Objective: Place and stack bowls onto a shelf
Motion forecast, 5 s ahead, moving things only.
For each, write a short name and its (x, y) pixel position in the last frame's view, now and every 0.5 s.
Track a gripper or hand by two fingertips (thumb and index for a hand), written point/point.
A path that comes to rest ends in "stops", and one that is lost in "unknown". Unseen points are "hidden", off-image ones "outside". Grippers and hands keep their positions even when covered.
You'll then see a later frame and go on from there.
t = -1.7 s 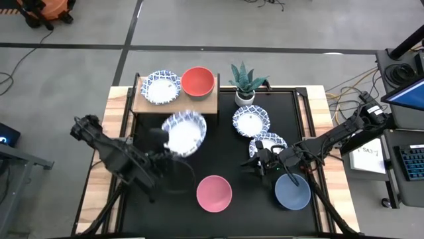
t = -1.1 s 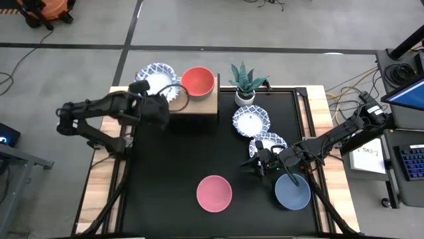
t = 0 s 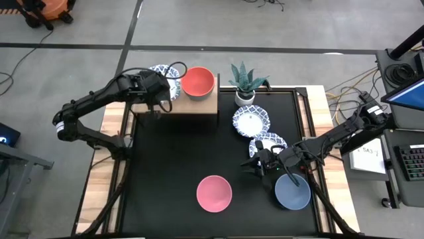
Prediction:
left gripper: (158, 95)/(160, 98) (155, 93)/(164, 99) (152, 94)/(166, 100) (144, 99)/(162, 98) (149, 98)/(166, 97) (152, 110)/(170, 115) (156, 121)/(174, 134) (158, 128)/(177, 145) stops
right gripper: (240, 165)/(242, 172) (240, 165)/(242, 172) (240, 165)/(242, 172) (240, 165)/(242, 172) (240, 164)/(243, 171) (240, 161)/(243, 169) (239, 158)/(243, 166) (239, 149)/(243, 159) (239, 134)/(242, 147) (244, 130)/(242, 144) (244, 131)/(243, 143)

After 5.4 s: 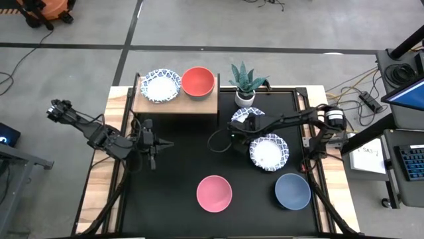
blue patterned white bowl: (249, 123) (222, 114) (196, 106) (169, 98) (164, 89) (160, 80) (160, 82) (160, 85) stops
left gripper: (156, 129)/(174, 143) (142, 119)/(163, 131) (129, 108)/(151, 119) (116, 97)/(139, 107) stops
right gripper: (244, 133)/(243, 137) (223, 127)/(222, 131) (202, 121)/(201, 124) (181, 114)/(180, 118) (172, 105)/(172, 109) (164, 96)/(164, 100) (162, 96)/(161, 100) (160, 95)/(158, 101) (161, 96)/(160, 101) stops

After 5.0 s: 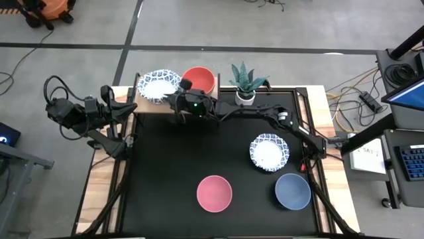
left gripper: (115, 96)/(137, 105) (121, 98)/(142, 103) (130, 98)/(149, 101) (142, 97)/(157, 103) (153, 96)/(165, 104) (159, 104)/(171, 113) (162, 115)/(177, 124) (173, 137)/(187, 151) (185, 168)/(201, 171) (193, 183)/(207, 177) (199, 187)/(208, 180)
right gripper: (164, 95)/(162, 100) (174, 97)/(173, 102) (190, 106)/(191, 111) (208, 120)/(211, 124) (226, 133)/(231, 137) (234, 140)/(238, 145) (239, 146)/(243, 153) (240, 163)/(245, 168) (238, 177)/(247, 181) (236, 181)/(248, 184) (235, 182)/(249, 185)

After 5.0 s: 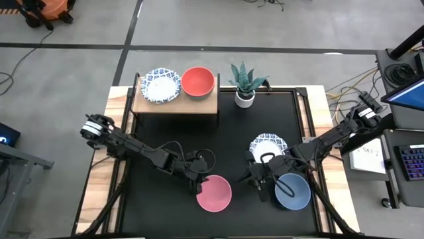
pink bowl: (214, 194) (209, 193) (203, 165) (193, 107) (192, 82) (195, 78) stops
left gripper: (199, 187)/(208, 180) (197, 184)/(200, 181) (189, 152)/(193, 151) (178, 97)/(182, 96) (178, 76)/(183, 76) (181, 74)/(186, 74) (184, 74)/(188, 74) (179, 82)/(184, 84) (175, 91)/(180, 94) (171, 98)/(175, 103) (164, 100)/(167, 104)
right gripper: (235, 182)/(249, 185) (235, 182)/(249, 185) (235, 182)/(249, 185) (235, 182)/(249, 185) (235, 182)/(249, 185) (235, 182)/(249, 185) (235, 182)/(249, 185) (223, 142)/(233, 144) (211, 101)/(216, 104) (201, 68)/(202, 72) (195, 65)/(196, 68)

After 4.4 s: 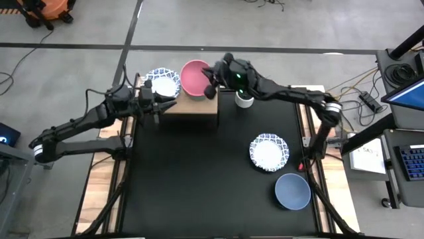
blue patterned white bowl: (269, 152) (269, 152) (269, 152) (269, 152) (269, 152) (269, 152) (269, 152) (269, 152) (269, 152) (269, 152) (255, 153)
left gripper: (172, 98)/(177, 102) (166, 99)/(169, 104) (159, 101)/(161, 106) (159, 101)/(160, 106) (159, 101)/(160, 106) (160, 105)/(162, 109) (165, 114)/(166, 118) (168, 121)/(169, 125) (168, 126)/(168, 130) (168, 131)/(168, 135) (166, 130)/(165, 134)
right gripper: (202, 69)/(203, 72) (196, 65)/(197, 69) (189, 62)/(191, 66) (180, 70)/(182, 72) (175, 80)/(177, 83) (182, 82)/(184, 85) (200, 108)/(202, 112) (218, 131)/(220, 136) (233, 143)/(233, 149) (247, 154)/(246, 162) (243, 158)/(241, 165)
human hand: outside outside (211, 229)/(215, 220) (198, 238)/(202, 235) outside outside outside outside outside outside outside

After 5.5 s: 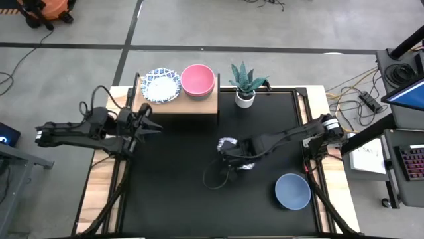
blue patterned white bowl: (237, 154) (186, 130) (174, 92) (166, 77) (162, 78) (159, 82) stops
left gripper: (162, 127)/(161, 132) (148, 120)/(146, 125) (142, 117)/(140, 123) (139, 115)/(136, 121) (137, 115)/(134, 121) (134, 115)/(132, 121) (143, 111)/(141, 116) (156, 96)/(158, 100) (165, 93)/(167, 96) (168, 94)/(170, 96) (176, 106)/(178, 110)
right gripper: (233, 161)/(232, 165) (198, 144)/(197, 148) (185, 110)/(184, 114) (173, 94)/(173, 97) (168, 90)/(167, 95) (163, 88)/(162, 96) (164, 92)/(163, 101) (180, 109)/(179, 117) (186, 133)/(186, 138) (191, 146)/(194, 150) (216, 151)/(219, 156)

